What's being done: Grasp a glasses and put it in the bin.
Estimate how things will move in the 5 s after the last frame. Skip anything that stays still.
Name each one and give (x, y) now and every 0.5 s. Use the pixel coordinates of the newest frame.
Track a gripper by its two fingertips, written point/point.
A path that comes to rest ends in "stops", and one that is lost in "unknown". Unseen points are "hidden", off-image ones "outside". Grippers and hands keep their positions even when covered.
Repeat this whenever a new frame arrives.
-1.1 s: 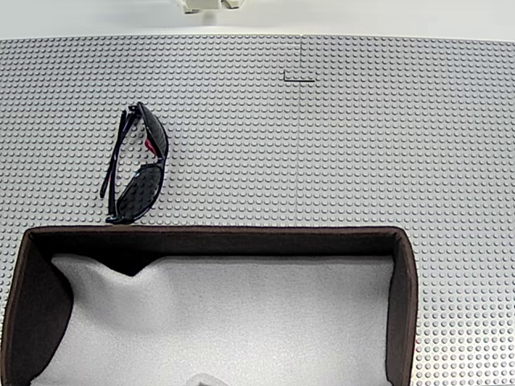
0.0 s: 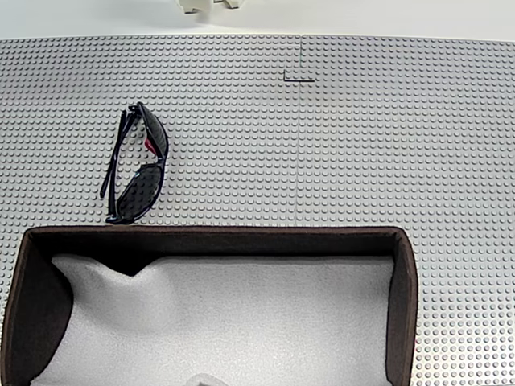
black sunglasses with pink accents: (138, 166) (138, 166) (138, 166) (140, 166) (145, 167) (147, 171) (148, 178) (146, 181) (141, 181) (99, 165) (94, 197)
white robot gripper: outside (132, 26)/(173, 31) (112, 69)/(130, 65) (108, 102)/(139, 92) (122, 113)/(155, 100) (126, 123)/(162, 107) (124, 133)/(162, 114) (139, 150)/(165, 136) (144, 148)/(158, 143) (128, 123)/(139, 120) (130, 152)/(142, 149)

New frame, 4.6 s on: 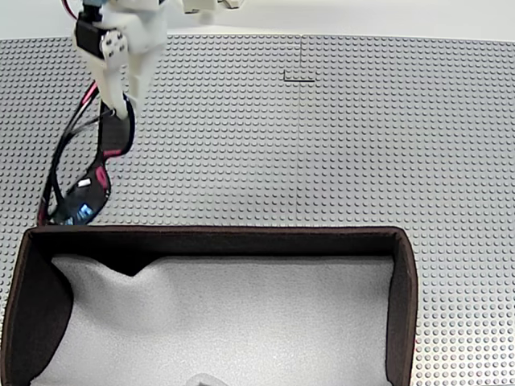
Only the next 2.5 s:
black sunglasses with pink accents: (89, 161) (96, 206) (102, 252) (127, 295) (180, 334) (222, 366)
white robot gripper: (123, 117)/(135, 113) (131, 161)/(144, 158) (140, 204)/(152, 202) (143, 193)/(154, 193) (139, 102)/(148, 103) (135, 29)/(142, 31)

